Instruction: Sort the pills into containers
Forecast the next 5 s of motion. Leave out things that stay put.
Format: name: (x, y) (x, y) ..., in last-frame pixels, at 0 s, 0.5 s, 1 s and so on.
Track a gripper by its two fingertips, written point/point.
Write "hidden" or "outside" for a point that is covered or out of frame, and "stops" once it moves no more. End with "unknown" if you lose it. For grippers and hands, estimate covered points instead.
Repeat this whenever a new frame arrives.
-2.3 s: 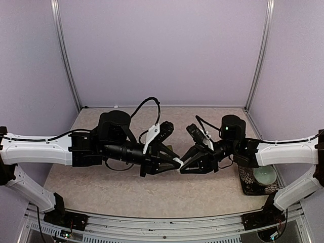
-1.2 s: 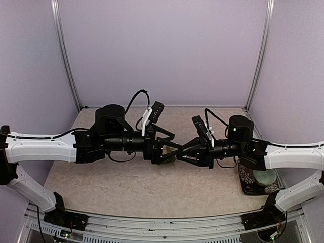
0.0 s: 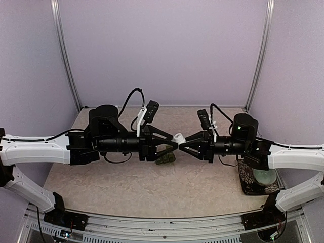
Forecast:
small white pill bottle: (180, 140) (179, 145) (177, 149) (176, 148) (178, 144) (179, 145) (178, 144) (178, 143) (182, 142) (180, 147) (178, 148)
white bottle cap: (178, 136) (176, 141) hidden hidden (176, 140) (176, 141) (174, 140) (175, 139) (180, 138) (177, 143) (176, 144)
robot's left gripper: (172, 138)/(177, 146) (176, 140)/(182, 148) (180, 140)/(185, 149) (180, 139)/(184, 146) (177, 138)/(181, 143) (177, 138)/(179, 141) (174, 137)/(177, 139) (171, 134)/(176, 135) (162, 121)/(170, 121) (170, 125)/(179, 134) (179, 133)/(182, 142)
robot's right gripper: (180, 146)/(181, 143) (179, 152)/(179, 149) (175, 155)/(175, 152) (175, 152)/(175, 149) (177, 150)/(177, 146) (177, 150)/(178, 146) (177, 149)/(178, 145) (178, 146)/(179, 142) (182, 146)/(184, 143) (180, 152)/(180, 149) (177, 154)/(177, 150)

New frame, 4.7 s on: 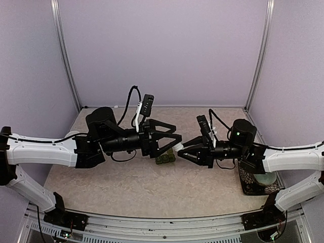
white bottle cap: (176, 144) (175, 145) (174, 145) (173, 145) (173, 145) (172, 144) (173, 143) (172, 143) (166, 135) (156, 130) (142, 133)
robot's left gripper: (175, 128)/(181, 138) (180, 135)/(183, 143) (181, 137)/(183, 144) (180, 135)/(183, 143) (179, 137)/(182, 143) (178, 137)/(181, 142) (177, 138)/(180, 142) (176, 138)/(178, 140) (172, 138)/(176, 140) (162, 125)/(166, 124) (141, 127)/(145, 127)

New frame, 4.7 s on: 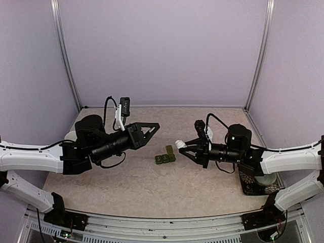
small white pill bottle: (181, 146) (179, 156) (177, 155) (177, 156) (176, 157) (176, 156) stops
white bottle cap: (152, 130) (136, 136) (135, 140) (136, 142) (136, 143) stops
robot's left gripper: (154, 126)/(158, 125) (138, 131)/(141, 131) (138, 138)/(141, 138) (138, 139)/(141, 139) (138, 140)/(141, 140) (138, 140)/(141, 140) (138, 140)/(141, 140) (138, 140)/(141, 140) (138, 139)/(141, 139) (137, 141)/(140, 141) (136, 142)/(140, 142)
robot's right gripper: (180, 150)/(182, 146) (179, 160)/(181, 156) (176, 157)/(178, 154) (176, 160)/(178, 157) (176, 160)/(178, 157) (177, 160)/(179, 157) (177, 160)/(180, 157) (177, 159)/(180, 156) (177, 159)/(180, 156) (176, 158)/(179, 155) (176, 160)/(178, 157)

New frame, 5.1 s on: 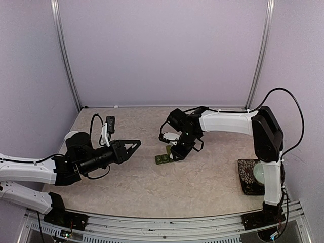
small white pill bottle: (175, 154) (174, 155) (173, 153) hidden hidden hidden hidden hidden (177, 152) (178, 151) (179, 144)
white bottle cap: (135, 145) (135, 146) (135, 146) (134, 145) (134, 146) (135, 146) (135, 146) (135, 146) (135, 146) (136, 145) (140, 141)
robot's left gripper: (136, 142)/(139, 142) (136, 143)/(139, 142) (136, 142)/(139, 142) (136, 142)/(139, 142) (136, 142)/(139, 142) (136, 143)/(139, 142) (137, 143)/(140, 143) (137, 143)/(140, 143) (137, 143)/(140, 143) (138, 142)/(141, 142) (142, 139)/(145, 139)
robot's right gripper: (175, 160)/(178, 157) (177, 160)/(179, 157) (176, 158)/(178, 154) (177, 159)/(179, 155) (177, 158)/(179, 154) (178, 159)/(180, 155) (178, 158)/(180, 154) (176, 156)/(179, 152) (177, 158)/(179, 154) (178, 155)/(180, 151) (180, 146)/(183, 142)

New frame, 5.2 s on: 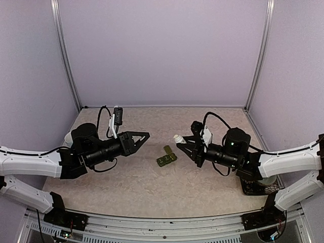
small white pill bottle: (180, 140) (170, 146) (175, 158) (178, 166) (176, 168) (171, 178) (170, 177) stops
white bottle cap: (143, 138) (154, 176) (137, 189) (125, 190) stops
robot's left gripper: (145, 135)/(148, 135) (155, 136)/(158, 135) (142, 147)/(148, 146) (117, 172)/(126, 169) (113, 187)/(123, 185) (130, 168)/(142, 168) (159, 169)/(167, 172) (165, 173)/(171, 175) (166, 174)/(169, 175) stops
robot's right gripper: (178, 145)/(180, 140) (167, 152)/(170, 146) (172, 155)/(175, 150) (178, 171)/(180, 166) (174, 173)/(176, 168) (170, 182)/(172, 177) (168, 183)/(169, 177) (168, 182)/(169, 177) (168, 182)/(169, 177) (168, 183)/(170, 175) (170, 188)/(176, 170)

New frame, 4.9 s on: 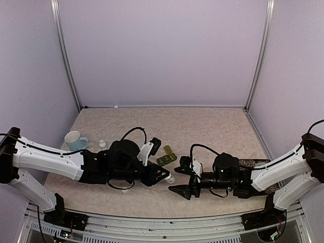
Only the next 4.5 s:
small white pill bottle: (169, 178) (165, 186) stops
white bottle cap: (125, 190) (125, 190) hidden hidden hidden hidden hidden (134, 178) (139, 179) (144, 181)
robot's left gripper: (165, 172)/(168, 174) (163, 182)/(167, 184) (161, 181)/(168, 186) (147, 166)/(164, 173) (115, 185)/(131, 190) (118, 188)/(127, 190) (123, 188)/(127, 189) (130, 179)/(134, 181) (137, 179)/(142, 183) (143, 180)/(147, 184)
robot's right gripper: (169, 188)/(175, 171) (194, 174)/(205, 157) (196, 176)/(208, 160) (193, 177)/(206, 160) (182, 178)/(194, 160) (180, 180)/(190, 161) (175, 177)/(185, 158) (156, 172)/(166, 158) (147, 169)/(157, 166) (142, 176)/(149, 176)

